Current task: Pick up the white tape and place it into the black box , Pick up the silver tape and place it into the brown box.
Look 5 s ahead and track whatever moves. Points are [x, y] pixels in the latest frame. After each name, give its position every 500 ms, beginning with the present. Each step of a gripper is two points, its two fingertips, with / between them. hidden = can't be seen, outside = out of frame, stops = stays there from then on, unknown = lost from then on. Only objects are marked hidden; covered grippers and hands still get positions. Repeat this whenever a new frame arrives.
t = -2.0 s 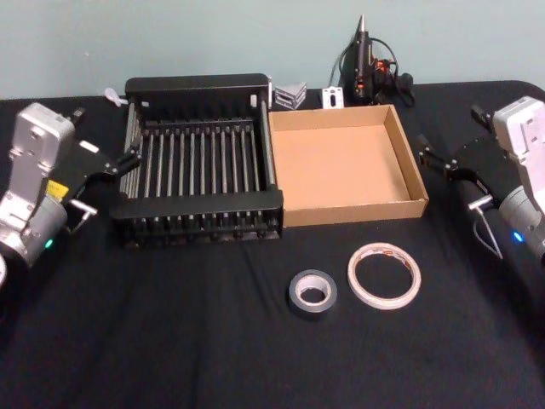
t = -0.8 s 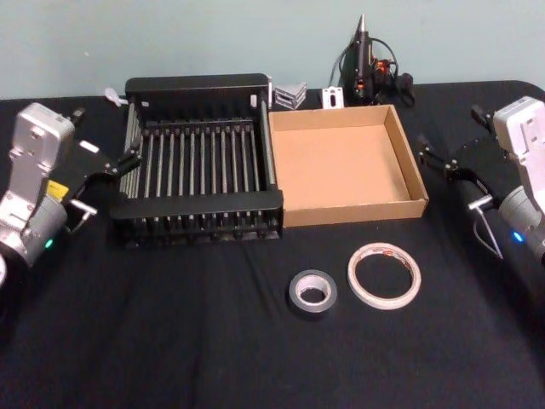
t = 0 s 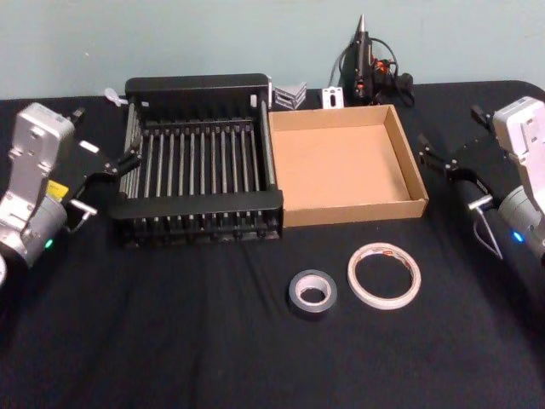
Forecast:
robot's right gripper: [421, 130]/[471, 104] [421, 127]/[471, 101] [419, 140]/[469, 114] [414, 187]/[463, 161] [413, 239]/[458, 212] [402, 262]/[444, 233] [396, 266]/[437, 239] [390, 260]/[431, 234] [387, 261]/[427, 235] [388, 264]/[428, 238] [392, 259]/[421, 240]

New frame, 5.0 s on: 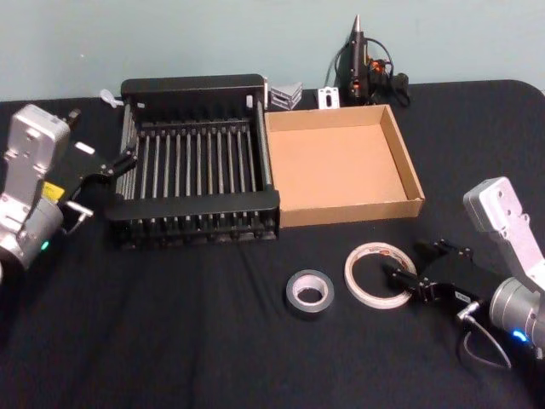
white tape roll: [381, 275] [381, 275] [388, 279] [393, 261] [375, 217] [344, 157] [303, 106] [233, 102] [204, 130] [202, 138] [211, 164]
robot's right gripper: [392, 259]/[421, 240] [402, 254]/[414, 246] [408, 252]/[411, 249] [410, 245]/[413, 242] [419, 189]/[423, 186] [398, 120]/[402, 117] [324, 71]/[328, 67] [246, 69]/[249, 66] [221, 99]/[224, 95] [221, 107]/[224, 103] [215, 111]/[227, 98]

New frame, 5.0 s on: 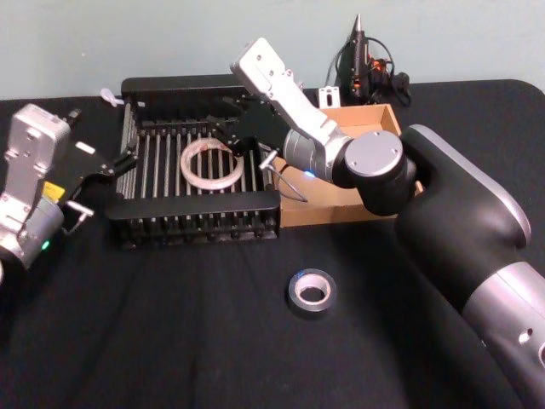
robot's right gripper: [215, 111]/[227, 98] [206, 119]/[235, 89] [204, 123]/[238, 86] [223, 105]/[260, 68] [290, 111]/[331, 76] [327, 173]/[367, 137] [328, 239]/[362, 200] [313, 268]/[345, 228] [311, 273]/[343, 233] [311, 274]/[342, 235] [310, 277]/[340, 238]

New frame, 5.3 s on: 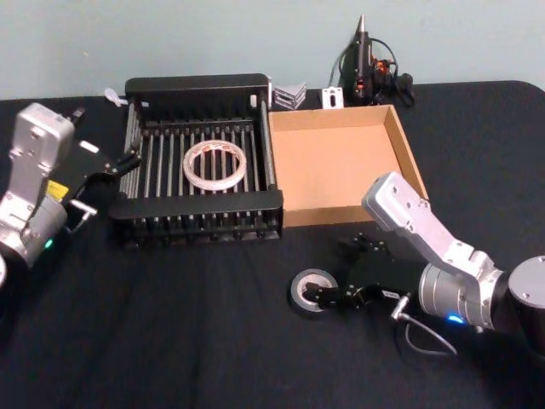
silver tape roll: [314, 292] [314, 292] [318, 288] [320, 286] [319, 278] [321, 240] [325, 185] [330, 130] [328, 140] [327, 152] [328, 155]
robot's right gripper: [309, 279]/[339, 239] [310, 276]/[338, 240] [317, 267]/[331, 248] [324, 261]/[329, 255] [323, 259]/[327, 254] [329, 210]/[334, 205] [348, 137]/[354, 133] [347, 109]/[353, 106] [340, 125]/[345, 122] [337, 124]/[347, 119] [326, 129]/[356, 114]

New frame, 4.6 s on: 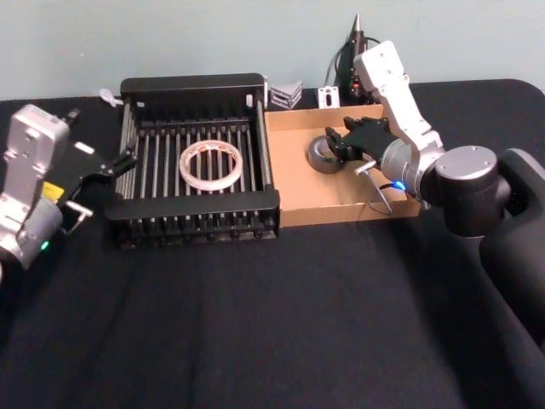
robot's right gripper: [335, 125]/[348, 118] [325, 129]/[357, 113] [321, 132]/[362, 111] [325, 124]/[368, 104] [361, 102]/[410, 83] [379, 125]/[430, 106] [381, 134]/[431, 115] stops

